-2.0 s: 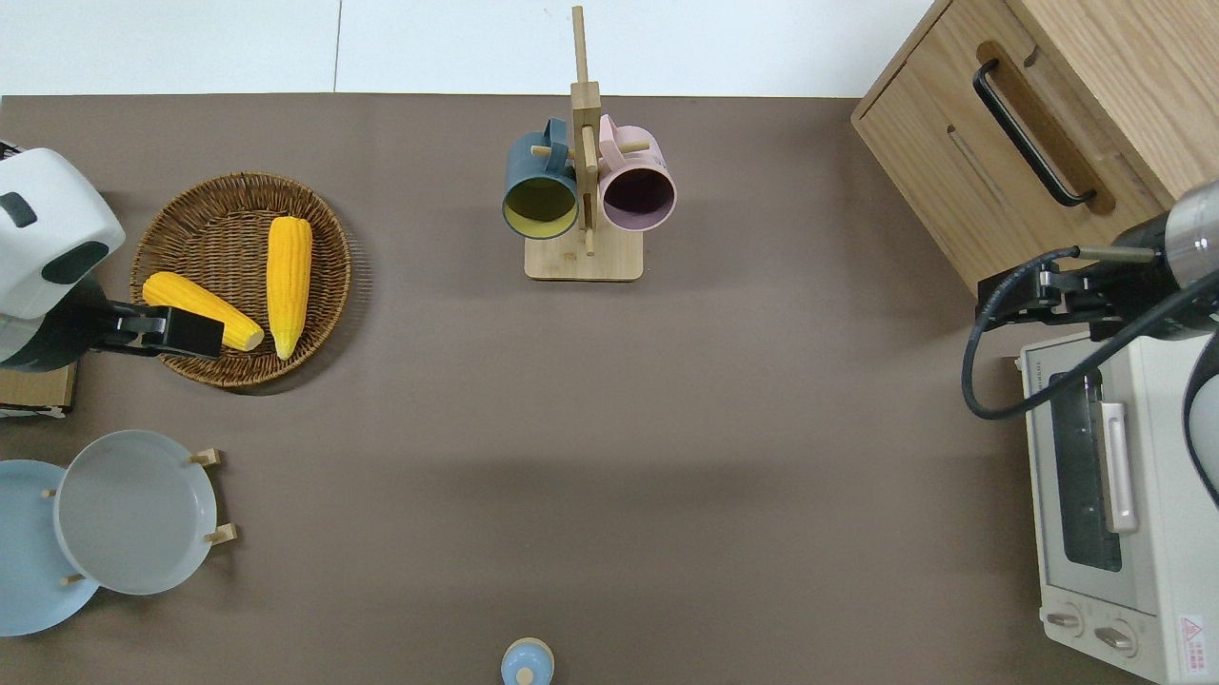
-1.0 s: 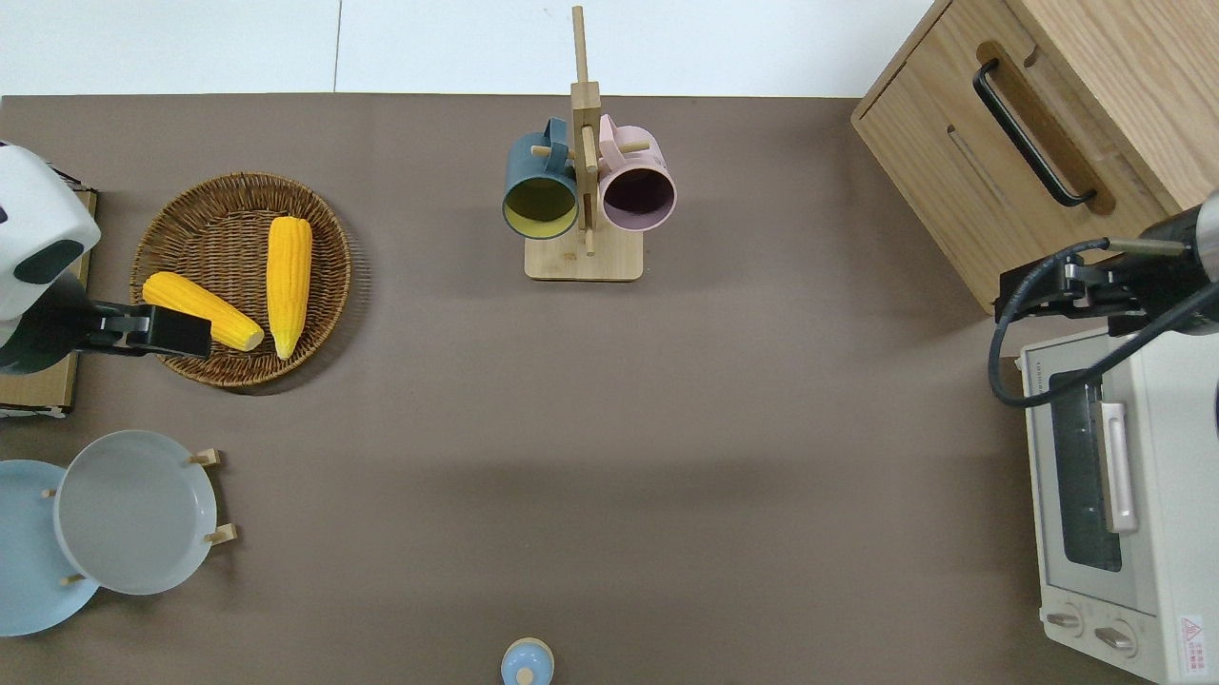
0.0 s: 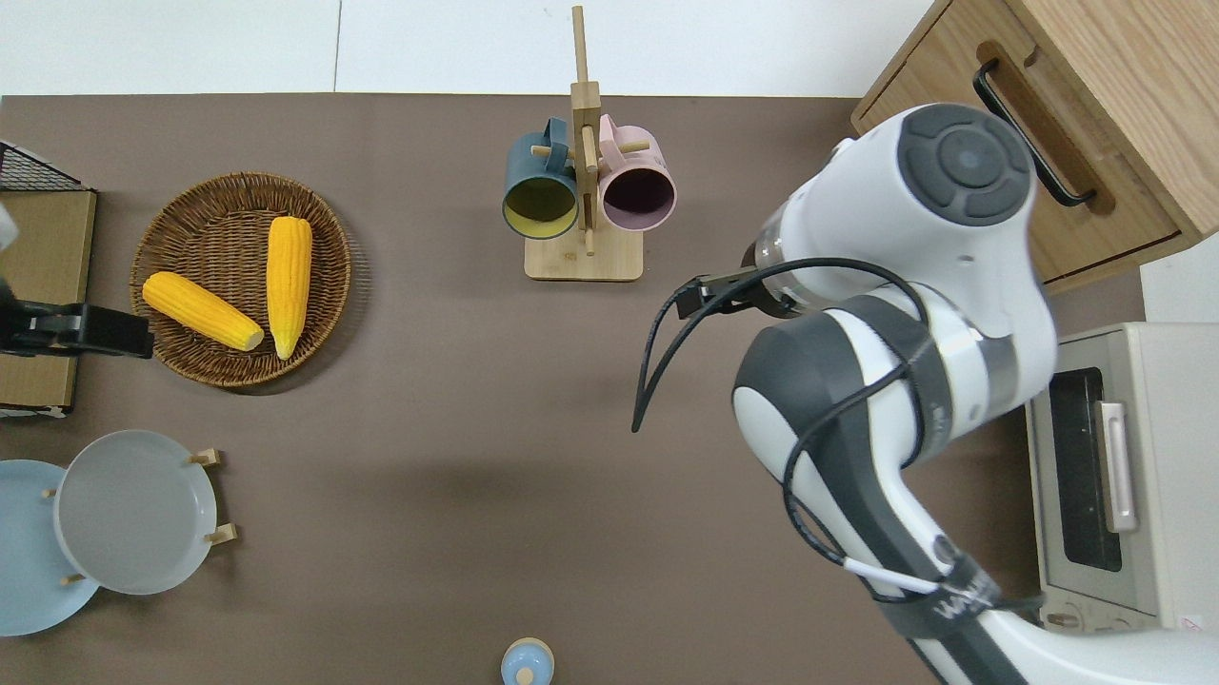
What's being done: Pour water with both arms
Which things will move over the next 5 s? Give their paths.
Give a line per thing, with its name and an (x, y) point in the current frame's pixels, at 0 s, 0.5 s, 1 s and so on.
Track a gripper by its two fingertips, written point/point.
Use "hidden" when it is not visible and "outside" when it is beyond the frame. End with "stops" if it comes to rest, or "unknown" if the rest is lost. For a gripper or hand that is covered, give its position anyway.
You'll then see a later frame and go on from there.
pink mug: (636, 179) (636, 179) (636, 179) (636, 179) (636, 179) (637, 175) (641, 173) (663, 173) (724, 181) (761, 226) (751, 327)
right gripper: (678, 291)/(684, 314) (649, 275)/(656, 296) (631, 234)/(642, 254) (637, 208)/(653, 228) (635, 199)/(656, 215) (637, 193)/(658, 209) (642, 191)/(662, 206) (665, 192)/(682, 205) (728, 197)/(744, 211) (763, 237)/(778, 250) (753, 331)/(768, 340)

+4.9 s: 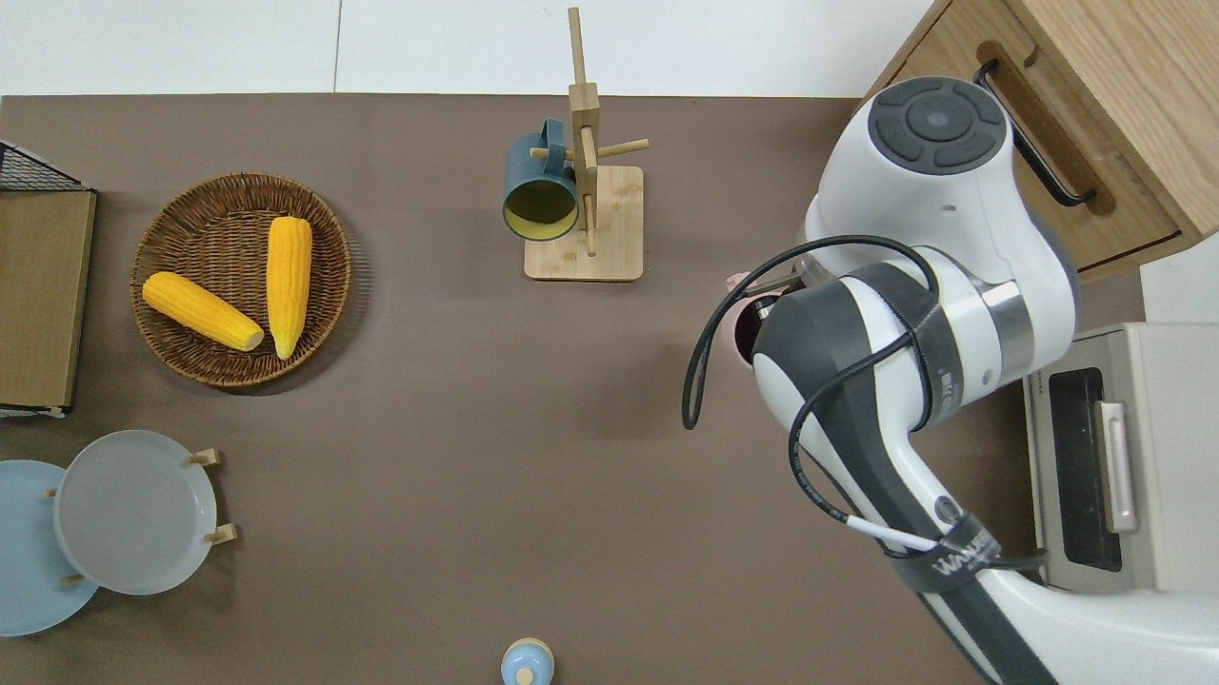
pink mug: (766, 322) (656, 362) (546, 403) (443, 441) (436, 431) stops
white bottle with steel end: hidden hidden hidden (118, 379) (118, 386) (135, 388) (236, 458) (316, 513) (356, 521) (395, 517) (410, 519)
left gripper: outside outside outside (175, 387)/(160, 423) (175, 392)/(162, 429) (192, 394)/(178, 430) (292, 471)/(268, 506) (366, 533)/(336, 567) (400, 542)/(366, 571) (436, 538)/(396, 557) (450, 536)/(403, 545)
right gripper: (768, 325)/(783, 335) (659, 367)/(675, 374) (551, 408)/(567, 414) (449, 447)/(466, 450) (443, 438)/(461, 442) (439, 425)/(466, 432) (629, 348)/(642, 367) (817, 310)/(820, 339) (897, 311)/(901, 341) (940, 305)/(944, 335) (954, 303)/(958, 333)

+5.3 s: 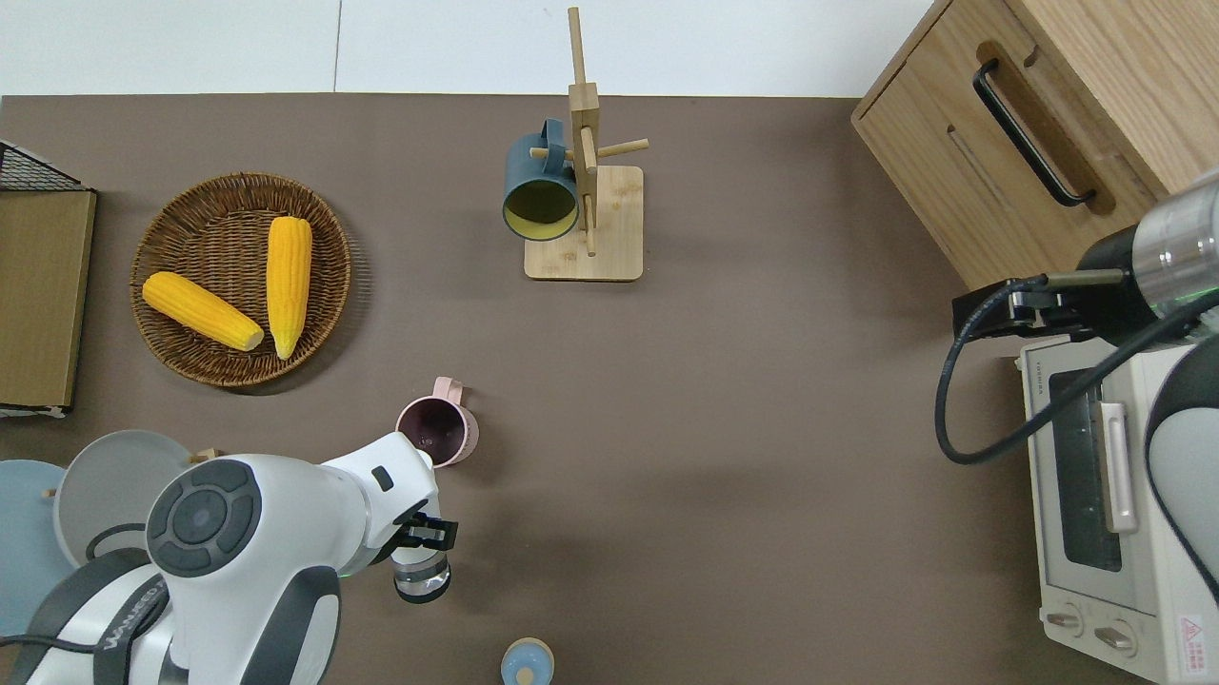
white bottle with steel end: (413, 523) (412, 522) (410, 520) (409, 519) (408, 519) (406, 521) (402, 510) (399, 504) (379, 497) (289, 450) (135, 378)
left gripper: (453, 535)/(400, 538) (453, 528)/(399, 532) (452, 520)/(398, 526) (451, 517)/(398, 523) (451, 516)/(397, 522) (450, 517)/(396, 523) (444, 518)/(395, 529) (441, 518)/(393, 534) (421, 512)/(379, 533) (335, 464)/(305, 494) (188, 390)/(168, 425)

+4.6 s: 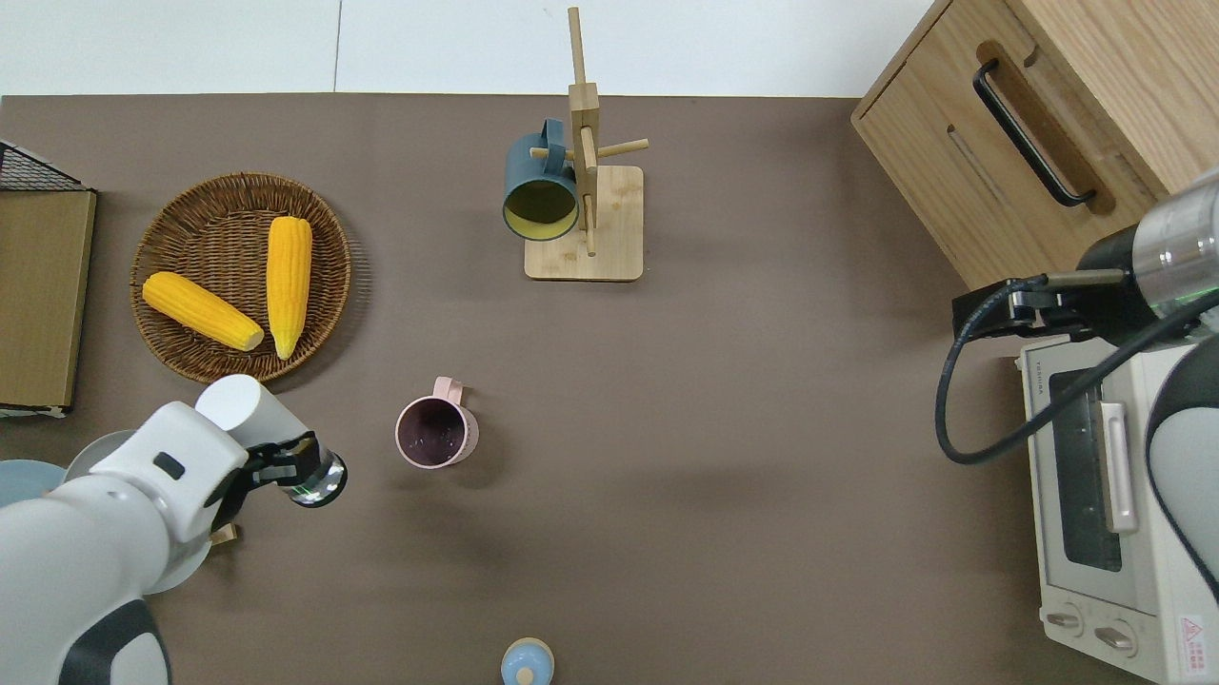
white bottle with steel end: (267, 438) (102, 363) hidden hidden hidden hidden hidden hidden hidden hidden hidden
left gripper: (314, 451)/(286, 483) (157, 374)/(139, 410) outside outside outside outside outside outside outside outside outside

